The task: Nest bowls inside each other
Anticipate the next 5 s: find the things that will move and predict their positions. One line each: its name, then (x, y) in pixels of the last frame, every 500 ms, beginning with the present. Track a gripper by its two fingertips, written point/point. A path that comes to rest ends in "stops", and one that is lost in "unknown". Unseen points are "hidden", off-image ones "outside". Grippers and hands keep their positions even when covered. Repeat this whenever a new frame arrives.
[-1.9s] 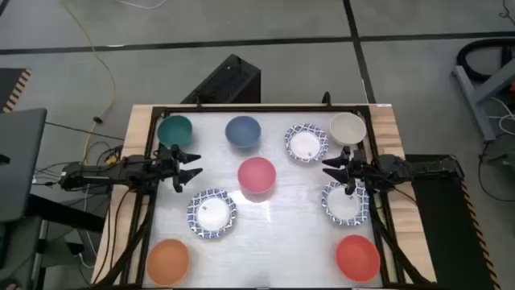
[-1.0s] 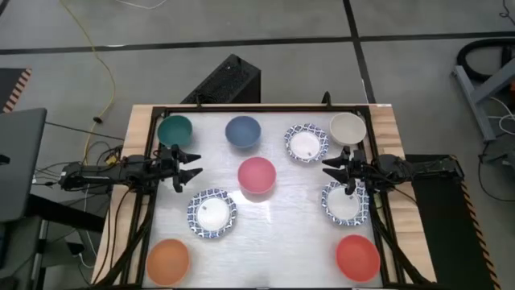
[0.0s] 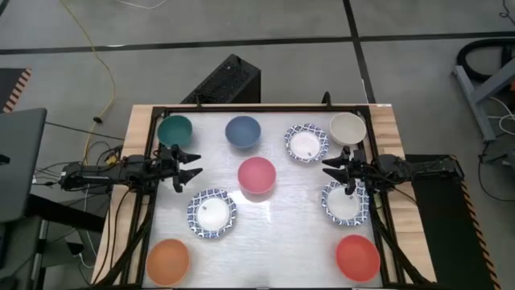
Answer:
robot's left gripper: (201, 158)/(202, 170) (201, 159)/(202, 169) (200, 157)/(201, 165) (198, 152)/(200, 158) (195, 147)/(198, 151) (184, 135)/(181, 141) (182, 138)/(188, 147) (184, 165)/(185, 177) (190, 184)/(189, 197) (195, 190)/(194, 202) (198, 190)/(197, 201)
robot's right gripper: (321, 170)/(321, 162) (321, 170)/(321, 162) (321, 170)/(321, 162) (325, 165)/(323, 159) (324, 156)/(324, 153) (340, 141)/(338, 136) (334, 135)/(339, 125) (323, 179)/(327, 166) (332, 194)/(335, 180) (344, 197)/(346, 185) (343, 196)/(345, 185)

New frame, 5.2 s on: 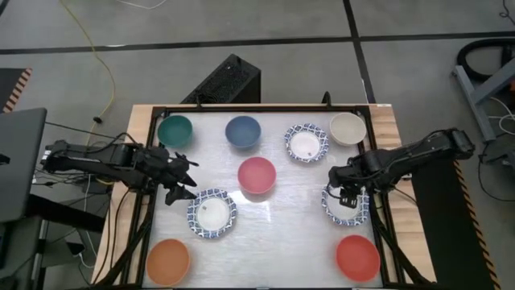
blue patterned paper plate: (345, 202) (344, 202) (340, 203) (311, 197) (262, 165) (236, 159) (231, 159) (226, 160) (211, 190) (202, 211) (203, 213)
robot's left gripper: (196, 186)/(196, 197) (194, 182)/(194, 194) (194, 182)/(194, 193) (194, 180)/(196, 189) (204, 164)/(207, 171) (208, 155)/(215, 163) (213, 153)/(218, 158) (215, 157)/(215, 157) (201, 180)/(201, 180) (194, 195)/(194, 195) (199, 196)/(199, 196)
robot's right gripper: (342, 194)/(344, 183) (338, 188)/(342, 177) (341, 188)/(344, 181) (317, 179)/(317, 179) (275, 153)/(275, 153) (250, 147)/(250, 146) (246, 146)/(246, 146) (243, 149)/(249, 142) (265, 141)/(273, 130) (269, 140)/(276, 130) (270, 143)/(277, 132)

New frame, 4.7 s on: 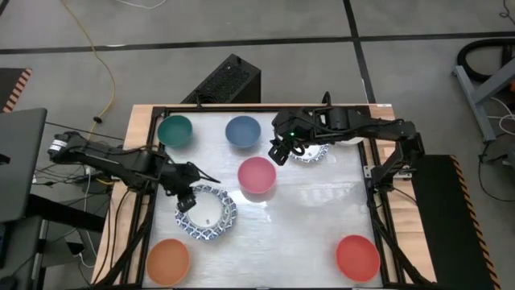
blue patterned paper plate: (202, 212) (204, 213) (212, 213) stops
blue patterned paper plate: (306, 143) (306, 143) (306, 143) (306, 143) (306, 143) (306, 143) (306, 143) (306, 143) (305, 143) (265, 131) (239, 168)
robot's left gripper: (195, 197)/(195, 197) (199, 198)/(199, 198) (201, 196)/(204, 203) (196, 189)/(200, 199) (201, 176)/(203, 185) (202, 169)/(203, 177) (202, 168)/(203, 177) (202, 167)/(203, 175) (201, 163)/(205, 170) (202, 161)/(206, 166) (203, 154)/(205, 158)
robot's right gripper: (270, 142)/(277, 131) (270, 145)/(277, 134) (273, 149)/(280, 137) (283, 148)/(289, 136) (299, 150)/(305, 139) (304, 163)/(307, 152) (298, 168)/(301, 157) (303, 166)/(306, 156) (302, 160)/(303, 160) (274, 147)/(274, 147) (256, 179)/(256, 179)

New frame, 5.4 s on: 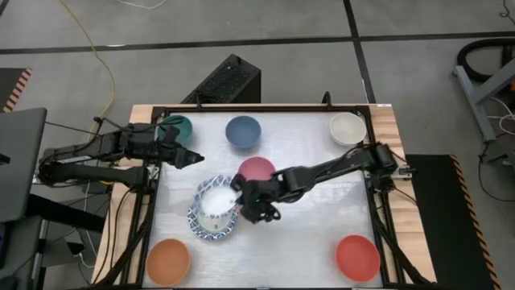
blue patterned paper plate: (219, 197) (215, 207) (220, 205) (221, 205) (222, 206) (219, 209) (216, 213) stops
robot's left gripper: (199, 155)/(203, 158) (199, 154)/(203, 157) (199, 154)/(203, 157) (199, 156)/(203, 160) (198, 157)/(202, 161) (198, 157)/(202, 162) (198, 157)/(202, 162) (190, 153)/(198, 159) (184, 141)/(191, 151) (184, 140)/(191, 149) (189, 146)/(190, 146)
robot's right gripper: (236, 203)/(236, 203) (232, 211)/(232, 211) (233, 211)/(230, 208) (237, 216)/(229, 205) (238, 211)/(236, 207) (236, 202)/(236, 201) (235, 206)/(234, 205) (250, 175)/(249, 173) (284, 155)/(284, 151) (294, 157)/(294, 153) (296, 158)/(296, 153)

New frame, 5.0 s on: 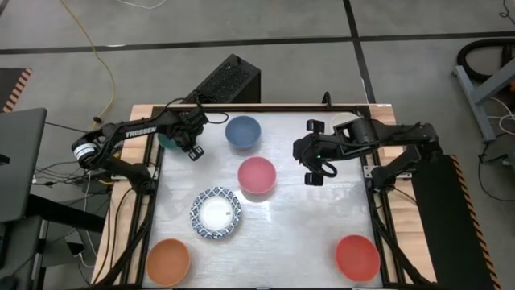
dark green bowl: (175, 133) (179, 123) (192, 155) (205, 187) (214, 208) (214, 210) (215, 211) (215, 210) (216, 206) (215, 198) (217, 184)
robot's left gripper: (189, 146)/(190, 146) (202, 146)/(202, 146) (202, 182)/(202, 182) (195, 215)/(195, 215) (198, 223)/(198, 223) (196, 225)/(196, 225) (197, 224)/(197, 224) (200, 219)/(200, 219) (201, 219)/(201, 219) (202, 212)/(202, 212) (205, 198)/(205, 198)
robot's right gripper: (296, 158)/(296, 153) (308, 152)/(308, 148) (318, 143)/(319, 139) (318, 143)/(319, 139) (318, 145)/(319, 141) (318, 148)/(319, 144) (318, 148)/(319, 143) (318, 148)/(318, 143) (309, 152)/(310, 148) (260, 162)/(262, 156) (230, 170)/(235, 161)

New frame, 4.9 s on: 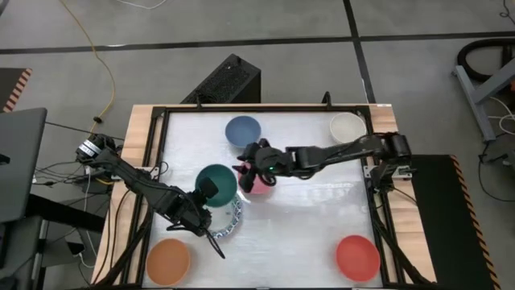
dark green bowl: (216, 185) (219, 177) (224, 178) (230, 182) (231, 186) (227, 192) (220, 202) (217, 208) stops
robot's left gripper: (204, 199)/(204, 199) (208, 191)/(208, 191) (216, 190)/(216, 191) (219, 192)/(215, 201) (209, 176)/(208, 190) (187, 138)/(192, 150) (182, 133)/(187, 144) (180, 135)/(185, 145) stops
robot's right gripper: (232, 167)/(237, 158) (230, 171)/(235, 163) (237, 169)/(238, 167) (239, 171)/(239, 171) (239, 170)/(239, 170) (233, 174)/(233, 173) (222, 189)/(222, 189) (218, 194)/(218, 194) (219, 195)/(219, 194) (220, 193)/(220, 192) (217, 196)/(219, 190)

